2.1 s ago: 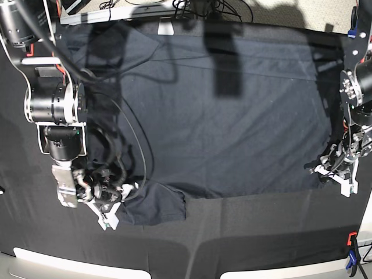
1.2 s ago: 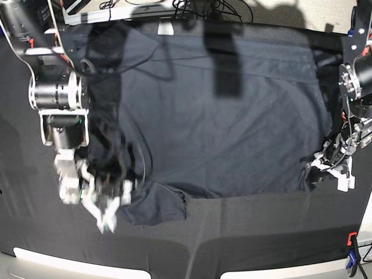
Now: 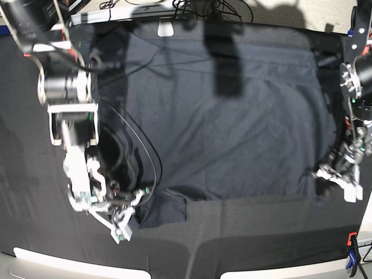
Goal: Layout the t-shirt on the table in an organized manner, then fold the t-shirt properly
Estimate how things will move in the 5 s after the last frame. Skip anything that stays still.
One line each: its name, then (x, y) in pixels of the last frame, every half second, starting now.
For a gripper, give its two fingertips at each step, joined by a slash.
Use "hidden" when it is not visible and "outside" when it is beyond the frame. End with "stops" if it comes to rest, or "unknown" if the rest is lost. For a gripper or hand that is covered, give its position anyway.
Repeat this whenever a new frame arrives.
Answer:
dark blue t-shirt: (196, 120) (199, 116) (197, 107) (195, 102) (198, 105) (201, 108) (205, 112) (201, 106) (202, 106) (198, 101) (194, 96)
robot's left gripper: (322, 197)/(321, 198) (338, 181)/(337, 181) (349, 158)/(349, 158) (341, 140)/(340, 140) (339, 134)/(339, 134) (341, 184)/(341, 184) (352, 188)/(351, 188) (355, 169)/(355, 169) (355, 168)/(355, 168) (354, 147)/(354, 147) (346, 129)/(345, 129)
robot's right gripper: (134, 209)/(133, 209) (129, 187)/(128, 188) (135, 163)/(134, 163) (134, 137)/(133, 137) (131, 135)/(130, 136) (107, 152)/(106, 152) (116, 168)/(115, 168) (120, 167)/(119, 167) (119, 166)/(118, 167) (110, 158)/(109, 158) (108, 129)/(107, 130)

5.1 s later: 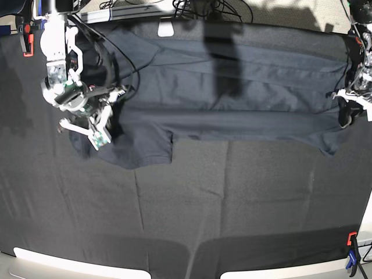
robot's left gripper: (349, 127)/(343, 127) (363, 142)/(354, 141) (371, 146)/(363, 146) (356, 155)/(347, 155) (346, 159)/(336, 159) (346, 158)/(336, 158) (346, 158)/(336, 158) (346, 158)/(336, 158) (345, 155)/(335, 154) stops
robot's right gripper: (108, 123)/(102, 127) (121, 156)/(107, 162) (111, 170)/(97, 175) (121, 188)/(108, 189) (127, 179)/(115, 178) (120, 167)/(108, 168) (106, 161)/(95, 161) (117, 160)/(113, 160) (123, 169)/(121, 170) (144, 117)/(142, 118) (149, 83)/(146, 85)

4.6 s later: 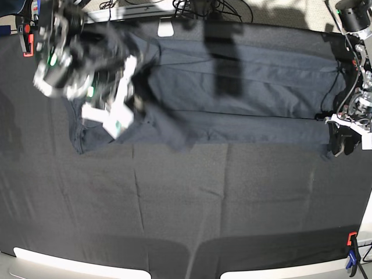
robot's left gripper: (345, 155)/(335, 155) (345, 155)/(335, 155) (350, 155)/(341, 155) (352, 129)/(343, 130) (353, 132)/(344, 133) (360, 140)/(350, 141) (350, 132)/(341, 133) (342, 139)/(342, 139) (362, 121)/(362, 121) (367, 113)/(357, 113) (348, 93)/(340, 95)
robot's right gripper: (144, 105)/(143, 106) (158, 79)/(151, 87) (156, 106)/(146, 117) (151, 110)/(141, 120) (154, 117)/(143, 127) stops

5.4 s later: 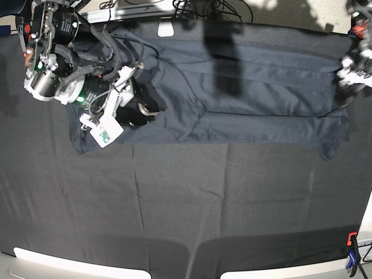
dark blue t-shirt: (196, 92) (196, 92) (196, 92) (196, 92) (196, 92) (196, 92) (197, 92) (197, 92) (207, 92) stops
robot's left gripper: (341, 103)/(335, 106) (327, 120)/(321, 124) (338, 123)/(334, 127) (344, 112)/(338, 114) (330, 110)/(325, 113) (329, 112)/(325, 115) (320, 115)/(317, 117) (340, 120)/(340, 120) (351, 116)/(351, 117) (348, 117)/(346, 122) (345, 120)/(342, 125)
robot's right gripper: (153, 114)/(143, 124) (153, 114)/(143, 124) (153, 114)/(143, 124) (153, 114)/(143, 124) (162, 116)/(151, 126) (162, 117)/(152, 126) (162, 117)/(152, 126) (160, 115)/(149, 125) (144, 119)/(133, 128) stops

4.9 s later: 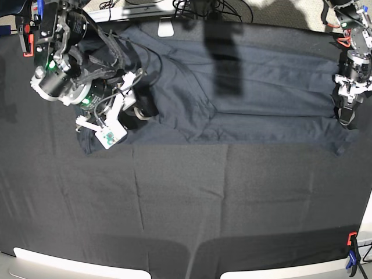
dark blue t-shirt: (207, 92) (207, 92) (207, 92) (206, 92) (205, 92) (215, 91) (220, 92) (197, 92) (189, 92) stops
robot's left gripper: (345, 121)/(343, 126) (335, 132)/(330, 136) (335, 125)/(335, 125) (347, 119)/(340, 122) (322, 122)/(315, 124) (343, 123)/(342, 123) (344, 129)/(343, 129) (268, 119)/(267, 119) (217, 117)/(216, 117) (211, 158)/(196, 149) (288, 124)/(273, 116)
robot's right gripper: (145, 119)/(134, 128) (145, 119)/(134, 128) (145, 119)/(134, 128) (150, 120)/(139, 129) (150, 120)/(139, 129) (149, 119)/(138, 128) (150, 119)/(139, 128) (149, 119)/(138, 128) (111, 134)/(98, 141) (105, 137)/(92, 142) (103, 135)/(91, 140)

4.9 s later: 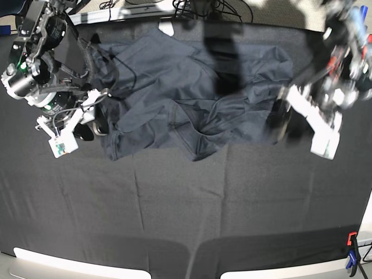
robot's left gripper: (285, 136)/(270, 127) (290, 109)/(276, 104) (279, 110)/(266, 105) (252, 110)/(252, 109) (189, 83)/(185, 78) (214, 120)/(206, 111) (226, 116)/(213, 106) (184, 125)/(171, 111) (266, 148)/(251, 140) (292, 135)/(277, 128) (322, 144)/(307, 140)

